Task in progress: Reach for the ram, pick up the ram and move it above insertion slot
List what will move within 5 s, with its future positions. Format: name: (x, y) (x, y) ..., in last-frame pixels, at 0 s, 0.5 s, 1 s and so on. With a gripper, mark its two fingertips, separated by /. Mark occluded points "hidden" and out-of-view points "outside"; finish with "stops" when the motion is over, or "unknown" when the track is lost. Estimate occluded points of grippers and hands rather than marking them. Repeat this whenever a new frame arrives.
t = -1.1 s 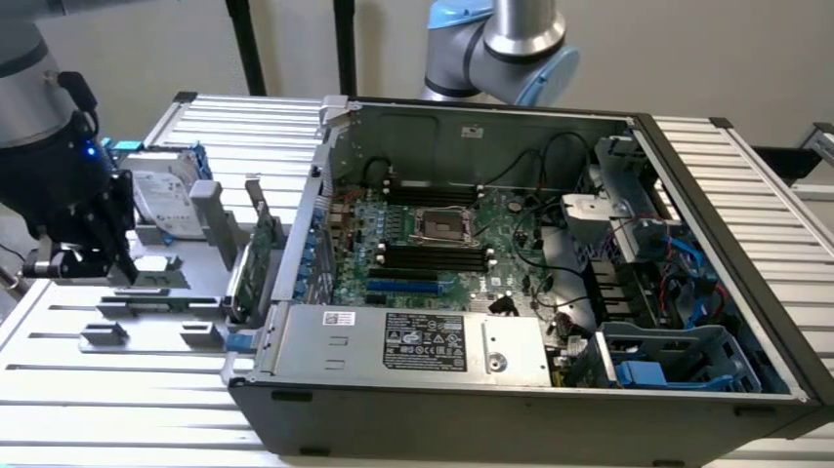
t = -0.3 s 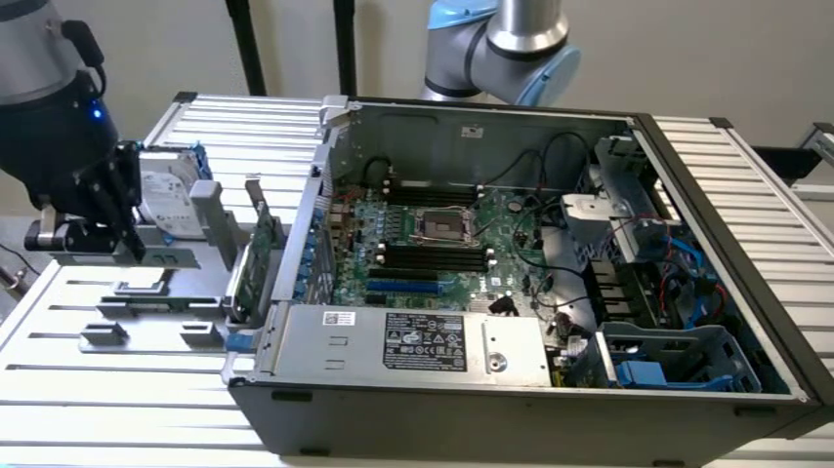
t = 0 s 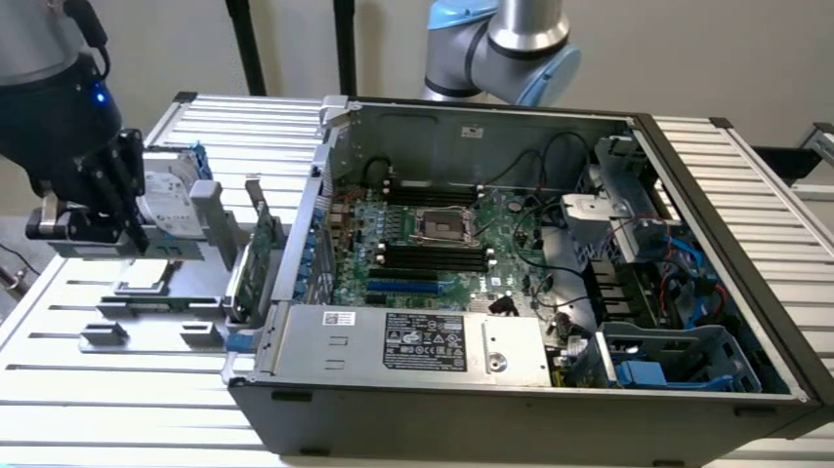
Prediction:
green RAM stick: (126, 248) (138, 235) (154, 225) (177, 218) (201, 211) (227, 210) (254, 209) (280, 210) (308, 211) (335, 210) (361, 208)
gripper: (137, 246)/(135, 249) (148, 232)/(147, 234) (166, 220)/(165, 223) (190, 210)/(189, 213) (216, 207)/(215, 210) (243, 207)/(242, 210) (269, 207)/(268, 210) (295, 207)/(295, 209) (321, 207)/(321, 209) (347, 206)/(347, 209) (373, 205)/(373, 207)

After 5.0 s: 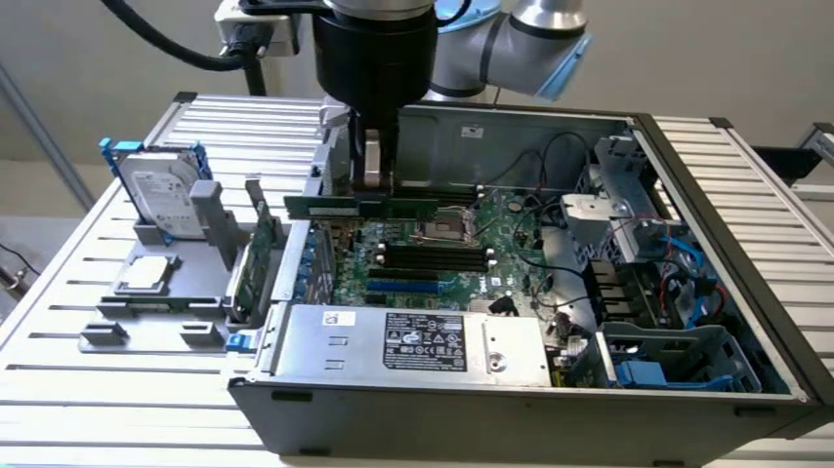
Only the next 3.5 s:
green RAM stick: (361, 208) (379, 201) (394, 191) (404, 181) (414, 173) (425, 168) (430, 167) (435, 167)
gripper: (373, 205)/(373, 207) (390, 198)/(390, 201) (402, 188)/(402, 191) (412, 178)/(412, 181) (421, 169)/(422, 171) (433, 166)/(434, 168) (441, 166)/(441, 168) (445, 165)/(445, 167)

